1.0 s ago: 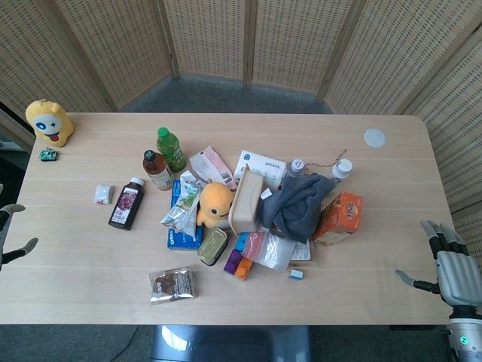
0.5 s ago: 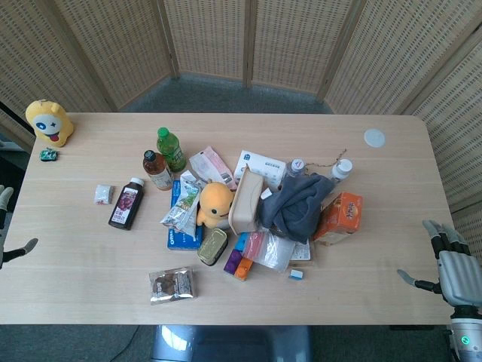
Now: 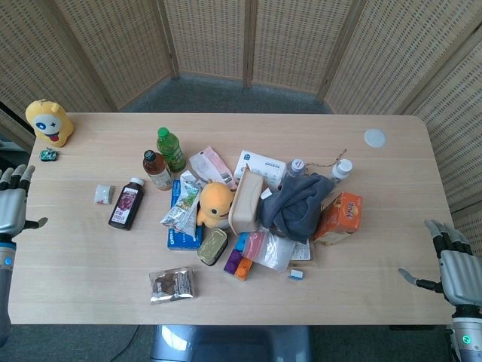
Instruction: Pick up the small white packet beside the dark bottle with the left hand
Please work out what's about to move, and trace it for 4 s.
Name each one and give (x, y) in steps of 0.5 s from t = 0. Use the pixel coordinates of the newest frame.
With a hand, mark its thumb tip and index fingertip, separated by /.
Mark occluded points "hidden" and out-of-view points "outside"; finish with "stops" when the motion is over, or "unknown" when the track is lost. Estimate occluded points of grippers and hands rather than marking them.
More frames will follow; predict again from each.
left robot hand: (46, 219)/(32, 167) (70, 211)/(73, 162) (85, 214)/(91, 168) (96, 210)/(101, 169) (100, 207)/(102, 170) (104, 202)/(105, 179) (106, 198)/(107, 185) (115, 184)/(114, 174) (115, 157)/(112, 148)

